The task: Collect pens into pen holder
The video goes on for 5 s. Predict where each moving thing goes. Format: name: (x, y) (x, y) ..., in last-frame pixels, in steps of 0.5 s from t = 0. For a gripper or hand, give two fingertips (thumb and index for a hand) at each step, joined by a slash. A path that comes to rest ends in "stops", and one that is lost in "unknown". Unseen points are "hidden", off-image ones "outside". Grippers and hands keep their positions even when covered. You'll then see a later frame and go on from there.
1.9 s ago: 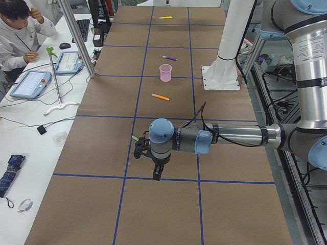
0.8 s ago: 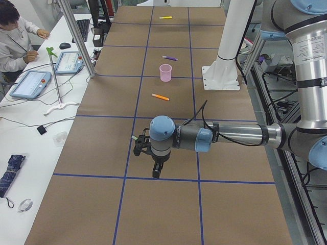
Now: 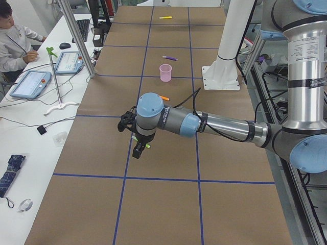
yellow pen: (166, 18) (166, 18) (166, 18) (166, 18) (166, 18) (166, 18) (166, 18) (165, 17) (156, 16) (149, 19) (147, 29)
hand on the left: (35, 52)/(38, 54) (47, 47)/(51, 47) (60, 42)/(63, 39) (63, 43)/(67, 40) (64, 46)/(69, 43) (65, 48)/(71, 46) (65, 48)/(71, 46) (65, 48)/(70, 46) (64, 46)/(69, 43) (63, 45)/(67, 41) (62, 44)/(67, 40)
robot's left gripper: (138, 156)/(147, 140) (138, 155)/(147, 139) (138, 154)/(147, 139) (137, 154)/(146, 139) (137, 154)/(147, 139) (137, 154)/(147, 139) (137, 154)/(146, 139) (137, 154)/(146, 139) (137, 153)/(146, 138) (134, 150)/(145, 136) (133, 145)/(144, 132)
robot's right gripper: (163, 1)/outside (166, 8)/(164, 3) (167, 11)/(166, 7) (164, 17)/(163, 13) (165, 19)/(164, 15) (166, 19)/(166, 17) (167, 19)/(166, 17) (166, 19)/(166, 18) (158, 16)/(158, 15) (150, 17)/(149, 16) (147, 27)/(146, 26)

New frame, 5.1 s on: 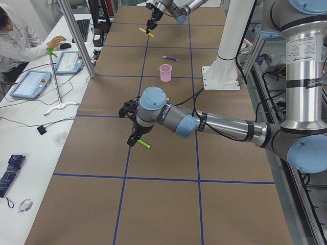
yellow pen: (147, 32) (152, 47) (156, 54) (160, 62) (163, 68) (165, 72) stops
hand on the left: (62, 43)/(66, 39) (60, 42)/(62, 40) (57, 40)/(60, 40) stops
robot's left gripper: (133, 144)/(144, 131) (133, 143)/(145, 130) (133, 143)/(145, 130) (133, 143)/(145, 130) (134, 144)/(145, 131) (137, 142)/(148, 129) (132, 144)/(143, 133) (131, 141)/(140, 130) (133, 140)/(141, 130) (135, 140)/(141, 134) (137, 136)/(139, 134)
robot's right gripper: (147, 31)/(146, 30) (152, 48)/(151, 48) (158, 57)/(157, 57) (160, 61)/(159, 60) (163, 61)/(159, 56) (153, 56)/(151, 51) (144, 37)/(144, 32) (146, 23)/(144, 18) (147, 20)/(145, 16) stops

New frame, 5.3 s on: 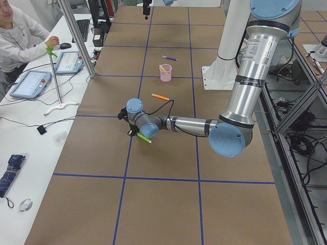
green pen: (143, 137) hidden hidden hidden (166, 68) (166, 70) (167, 72) stops
robot's left gripper: (136, 133)/(137, 131) (131, 105)/(133, 103) (136, 78)/(138, 77) (153, 57)/(155, 56) (159, 52)/(161, 51) (157, 54)/(163, 50) (150, 59)/(158, 54) (152, 67)/(159, 61) (151, 79)/(157, 69) (148, 84)/(155, 74) (148, 83)/(155, 74)
robot's right gripper: (147, 20)/(145, 15) (147, 20)/(145, 15) (147, 20)/(145, 15) (146, 20)/(144, 15) (146, 20)/(144, 15) (146, 20)/(144, 15) (146, 19)/(145, 15) (150, 25)/(149, 21) (156, 36)/(157, 31) (163, 50)/(165, 45) (164, 59)/(166, 54)

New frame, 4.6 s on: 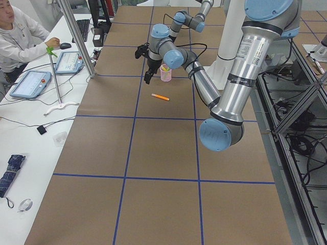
robot's right gripper: (163, 53)/(165, 47) (164, 59)/(166, 54) (164, 58)/(166, 55) (165, 58)/(167, 55) (167, 59)/(168, 56) (167, 59)/(168, 58) (163, 56)/(163, 55) (154, 52)/(154, 51) (155, 52)/(155, 51) (157, 55)/(157, 54) (158, 57)/(158, 56)

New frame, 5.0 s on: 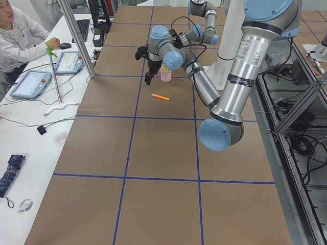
orange pen: (160, 97) (160, 97) (160, 97) (160, 97) (160, 97) (160, 97) (160, 97) (160, 97) (159, 90) (158, 82) (158, 73)
robot's left gripper: (148, 84)/(155, 75) (148, 84)/(155, 75) (148, 85)/(155, 75) (148, 89)/(154, 80) (150, 93)/(155, 84) (151, 95)/(155, 86) (155, 97)/(159, 89) (155, 97)/(158, 92) (154, 97)/(156, 94) (152, 90)/(153, 88) (150, 71)/(151, 69)
robot's right gripper: (158, 57)/(158, 56) (160, 59)/(159, 56) (162, 56)/(159, 52) (152, 53)/(150, 49) (143, 43)/(143, 38) (143, 32)/(142, 27) stops

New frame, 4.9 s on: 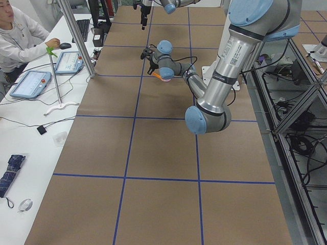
orange pen: (157, 76) (160, 69) (163, 62) (165, 62) (165, 71) (166, 72) hidden hidden (166, 72) stops
robot's left gripper: (150, 78)/(151, 76) (152, 59)/(153, 57) (157, 51)/(159, 49) (157, 49)/(158, 48) (155, 52)/(160, 48) (153, 55)/(161, 47) (148, 67)/(156, 59) (143, 91)/(152, 82) (135, 122)/(146, 112) (145, 155)/(155, 141) (155, 178)/(163, 161)
robot's right gripper: (143, 30)/(142, 25) (143, 30)/(142, 25) (143, 30)/(142, 24) (143, 30)/(142, 24) (143, 30)/(142, 24) (143, 30)/(142, 25) (144, 26)/(143, 20) (147, 16)/(145, 11) (155, 7)/(153, 2) outside (165, 1)/outside

